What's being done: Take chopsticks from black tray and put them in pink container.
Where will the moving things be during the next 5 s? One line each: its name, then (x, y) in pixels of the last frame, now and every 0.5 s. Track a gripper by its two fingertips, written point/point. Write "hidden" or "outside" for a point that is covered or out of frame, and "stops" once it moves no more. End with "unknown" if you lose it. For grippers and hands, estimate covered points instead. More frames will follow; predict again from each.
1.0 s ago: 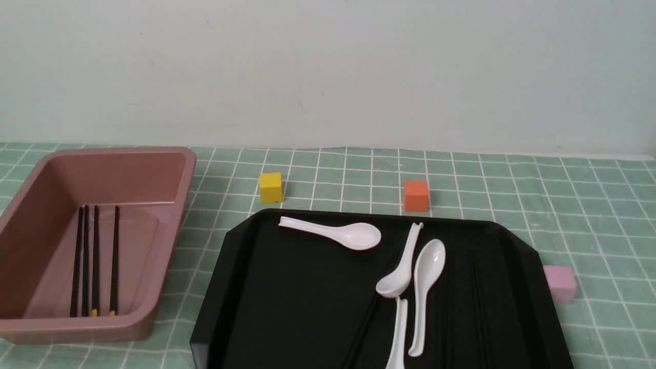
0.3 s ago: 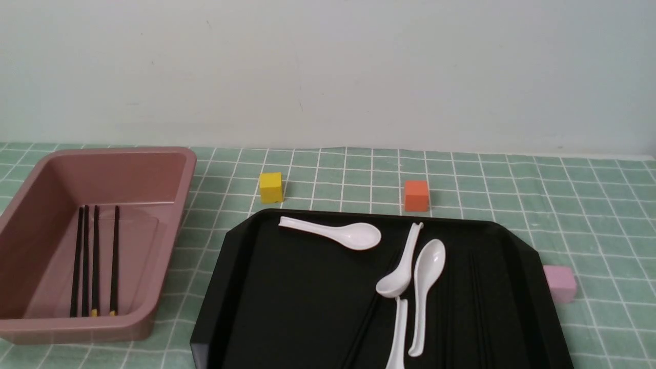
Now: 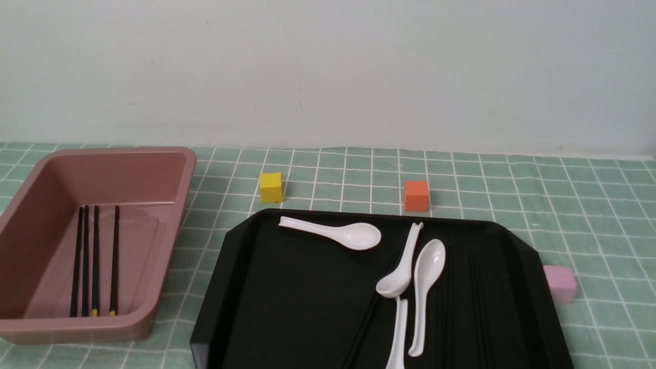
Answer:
black chopsticks: (368, 315) (368, 315) (368, 315) (368, 315) (368, 315) hidden hidden hidden hidden hidden (89, 191)
white soup spoon: (401, 268) (401, 268) (401, 268) (401, 268) (401, 268) (402, 268) (402, 268) (403, 268) (406, 271) (409, 274) (411, 276)
white soup spoon: (425, 286) (425, 286) (425, 286) (425, 286) (425, 286) (425, 286) (425, 286) (426, 286) (432, 287) (438, 288) (442, 288)
robot's left gripper: outside outside outside outside outside outside (335, 353)/(364, 364) (340, 362)/outside (336, 356)/(347, 360) (208, 238)/(222, 238) (57, 229)/(72, 226)

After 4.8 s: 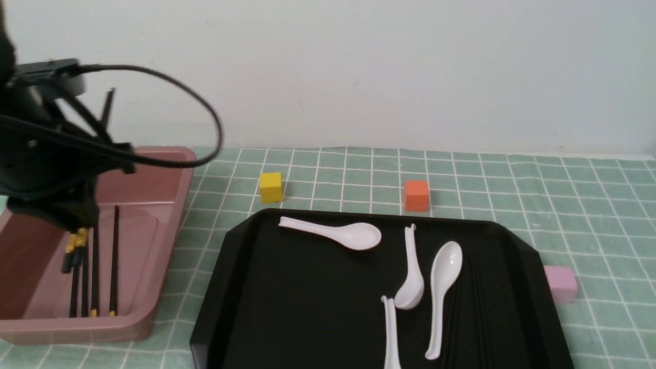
black chopsticks: (89, 181) (89, 211) (82, 246) (78, 262) stops
robot's left gripper: (80, 223)/(94, 221) (73, 249)/(86, 248) (76, 256)/(102, 251) (79, 242)/(79, 242) (71, 343)/(71, 343) (71, 326)/(71, 326) (35, 303)/(35, 303) (13, 354)/(13, 354) outside outside outside

